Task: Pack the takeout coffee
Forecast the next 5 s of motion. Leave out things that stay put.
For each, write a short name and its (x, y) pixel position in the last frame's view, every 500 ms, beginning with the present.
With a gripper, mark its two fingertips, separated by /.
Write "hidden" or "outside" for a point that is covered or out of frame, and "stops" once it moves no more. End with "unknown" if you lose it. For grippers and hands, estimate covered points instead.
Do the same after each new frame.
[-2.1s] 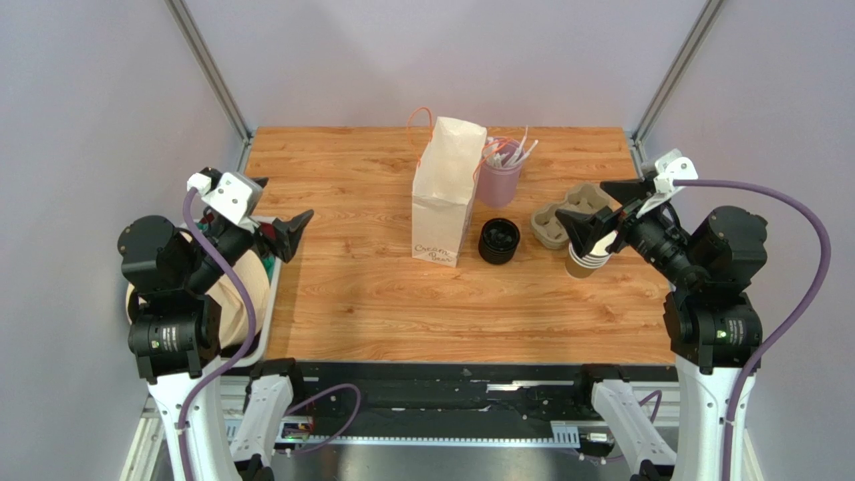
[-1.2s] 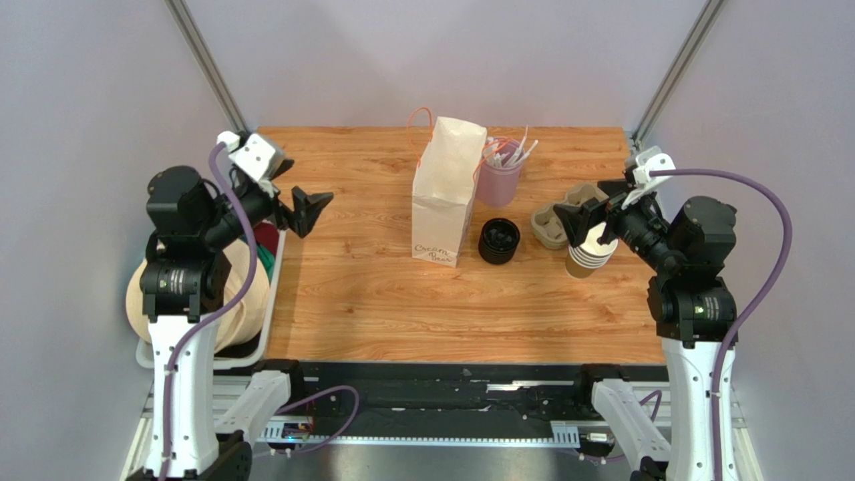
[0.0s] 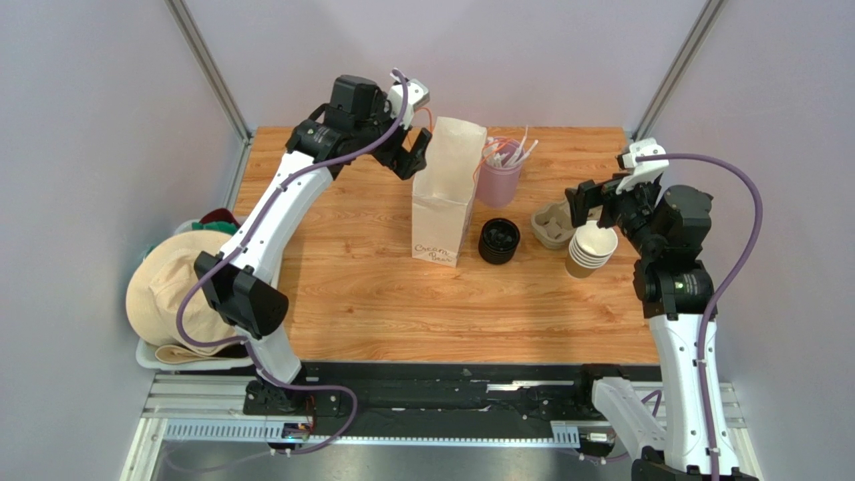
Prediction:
paper bag with orange handles: (446, 191) (446, 191) (439, 195) (418, 204) (395, 211) (387, 214) stops
robot's left gripper: (399, 140)/(426, 164) (413, 152)/(427, 165) (417, 163)/(419, 165) (391, 173)/(391, 173) (361, 184)/(361, 184) (333, 173)/(357, 189) (288, 180)/(327, 203) (283, 186)/(323, 208) (278, 190)/(318, 212) stops
robot's right gripper: (568, 190)/(613, 176) (569, 188)/(615, 175) (569, 188)/(615, 175) (569, 188)/(615, 174) (567, 190)/(612, 176) (568, 191)/(611, 176) (561, 213)/(600, 200) (549, 170)/(584, 157) (561, 191)/(593, 180) (561, 207)/(587, 197) (562, 211)/(585, 202)

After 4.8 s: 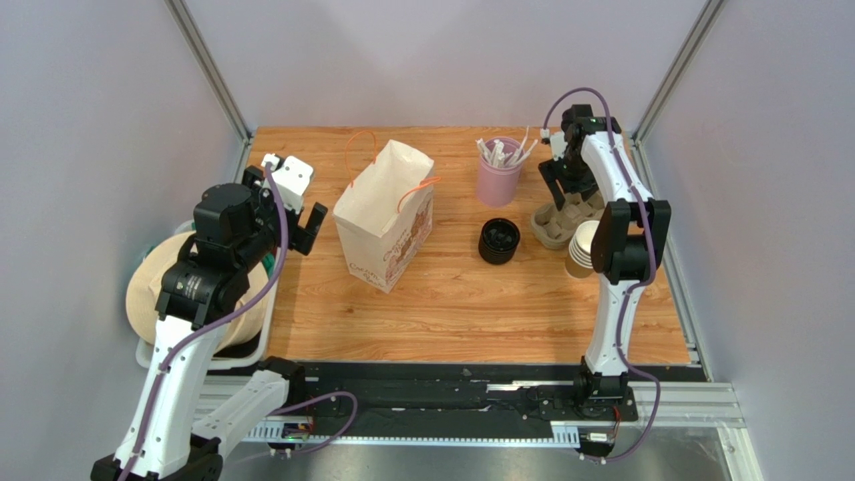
robot's right gripper: (562, 209)/(585, 200) (565, 212)/(583, 206) (568, 213)/(579, 209) (565, 212)/(577, 208) (566, 204)/(574, 201) (567, 203)/(585, 197) (558, 213)/(578, 205) (559, 212)/(575, 205) (556, 214)/(574, 207) stops

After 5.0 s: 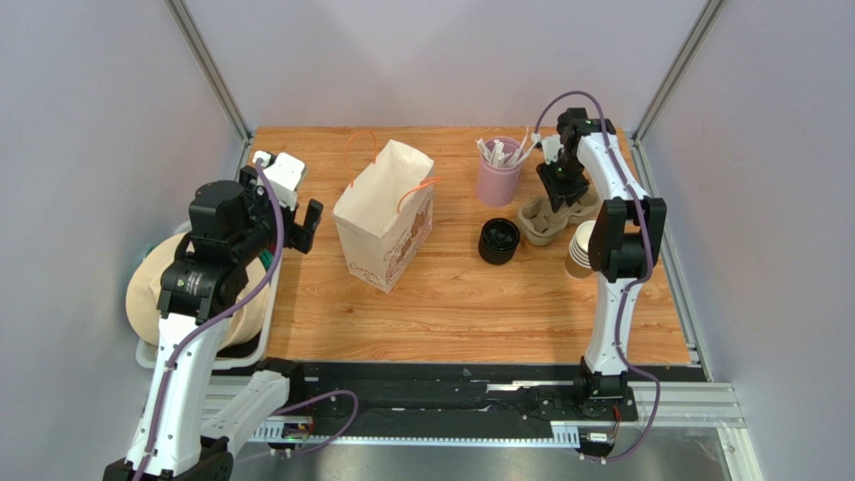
brown pulp cup carrier: (558, 210) (561, 203) (570, 191) (583, 190) (583, 194) (584, 195) (583, 195) (582, 194) (582, 190) (584, 152) (520, 139)
robot's left gripper: (279, 196)/(319, 216) (278, 196)/(319, 216) (278, 196)/(318, 216) (278, 196)/(319, 216) (278, 196)/(319, 216) (278, 196)/(318, 216) (278, 197)/(318, 216) (278, 197)/(318, 217) (278, 197)/(318, 217) (274, 190)/(316, 211) (278, 171)/(318, 194)
robot's right gripper: (557, 210)/(568, 206) (561, 202)/(572, 198) (572, 189)/(583, 184) (584, 189)/(596, 185) (582, 193)/(594, 189) (577, 195)/(599, 187) (576, 200)/(597, 193) (577, 201)/(592, 196) (581, 198)/(587, 197) (593, 164)/(600, 161) (519, 143)/(525, 137)

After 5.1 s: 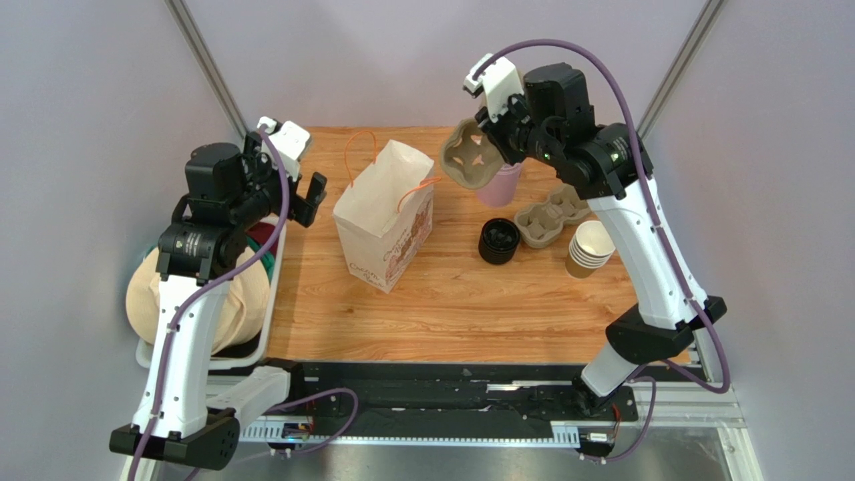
paper bag with orange handles: (385, 215) (385, 215) (385, 215) (385, 215) (384, 219) (376, 226) (377, 231) (373, 235) stops
brown pulp cup carrier: (493, 139) (439, 115) (398, 144) (385, 171) (379, 198) (375, 216) (375, 225) (373, 232) (373, 235) stops
robot's left gripper: (285, 167)/(324, 191) (303, 153)/(340, 179) (310, 143)/(346, 168) (319, 130)/(353, 151) (333, 133)/(353, 147) (332, 140)/(341, 145) (334, 147)/(343, 152) (333, 150)/(338, 152) (330, 155)/(333, 156) stops
robot's right gripper: (494, 136)/(501, 130) (441, 118)/(448, 111) (393, 151)/(400, 144) (387, 170)/(394, 164) (388, 195)/(394, 189) (384, 207)/(389, 200) (387, 219)/(391, 211) (382, 234)/(386, 227) (384, 239)/(387, 232) (383, 246)/(386, 239) (382, 249)/(385, 242)

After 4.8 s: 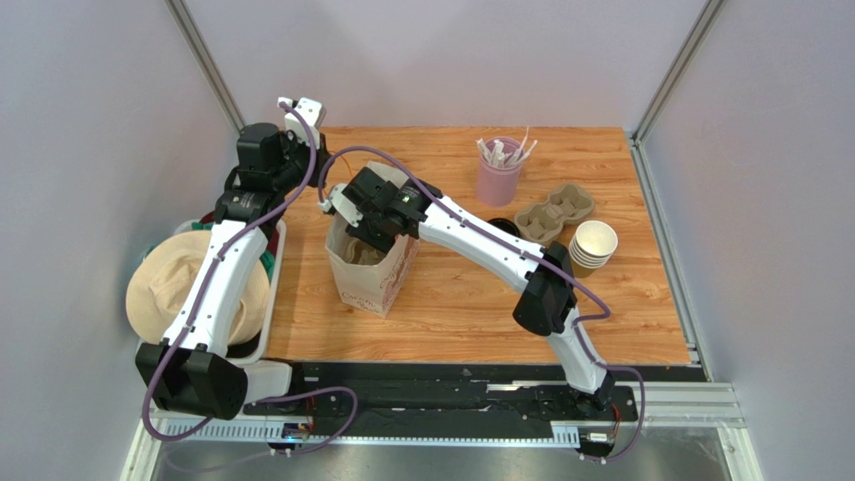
paper bag with orange handles: (371, 238) (370, 239) (370, 239) (375, 238) (373, 239) (372, 239) (369, 235) (370, 237) (378, 237) (384, 255) (386, 266)
brown pulp cup carrier: (371, 239) (370, 240) (370, 242) (377, 244) (378, 248) (377, 248) (374, 247) (373, 247) (374, 247) (375, 258) (376, 267)
robot's left gripper: (330, 157)/(333, 158) (330, 158)/(334, 160) (330, 158)/(335, 160) (331, 158)/(335, 160) (330, 157)/(336, 159) (330, 159)/(336, 162) (331, 149)/(337, 151) (344, 157)/(344, 157) (366, 158)/(366, 158) (377, 193)/(377, 193) (382, 214)/(382, 214)
robot's right gripper: (382, 247)/(386, 240) (381, 249)/(385, 242) (377, 258)/(390, 232) (375, 253)/(392, 218) (372, 230)/(391, 191) (387, 186)/(409, 142) (422, 220)/(433, 180) (419, 213)/(419, 213) (435, 252)/(435, 252) (457, 307)/(457, 307) (465, 323)/(465, 323)

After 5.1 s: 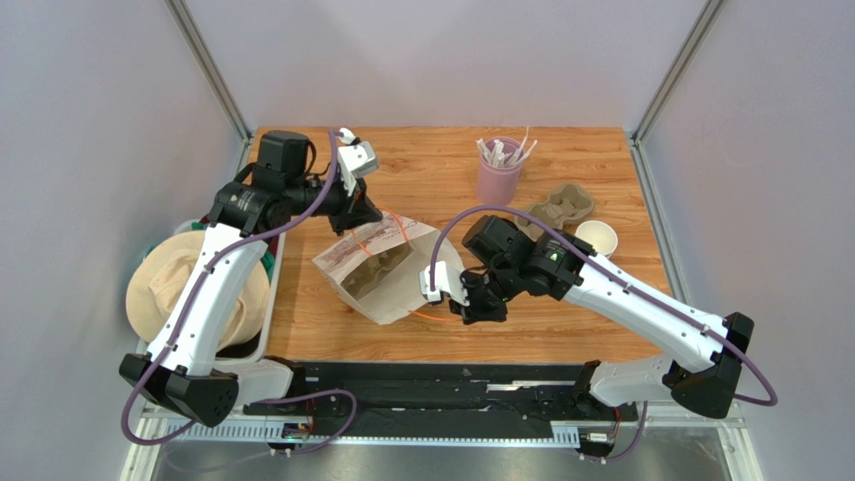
paper bag with orange handles: (386, 267) (383, 276) (374, 270) (373, 249) (389, 219) (404, 237) (367, 206) (400, 216) (383, 179) (391, 239) (382, 214)
brown pulp cup carrier: (377, 269) (374, 276) (366, 268) (369, 250) (393, 229) (406, 248) (359, 218) (407, 242) (379, 194) (393, 255) (387, 228)
robot's left gripper: (382, 217)/(382, 217) (381, 226)/(381, 226) (373, 223)/(373, 223) (365, 171)/(365, 171) (361, 140)/(361, 140) (366, 178)/(366, 178) (356, 137)/(356, 137) (357, 134)/(357, 134) (348, 109)/(348, 109) (366, 171)/(366, 171) (359, 132)/(359, 132)
robot's right gripper: (465, 323)/(465, 323) (458, 351)/(458, 351) (429, 357)/(429, 357) (411, 268)/(411, 268) (447, 175)/(447, 175) (440, 203)/(440, 203) (439, 179)/(439, 179) (453, 153)/(453, 153) (455, 139)/(455, 139) (445, 196)/(445, 196) (443, 149)/(443, 149)

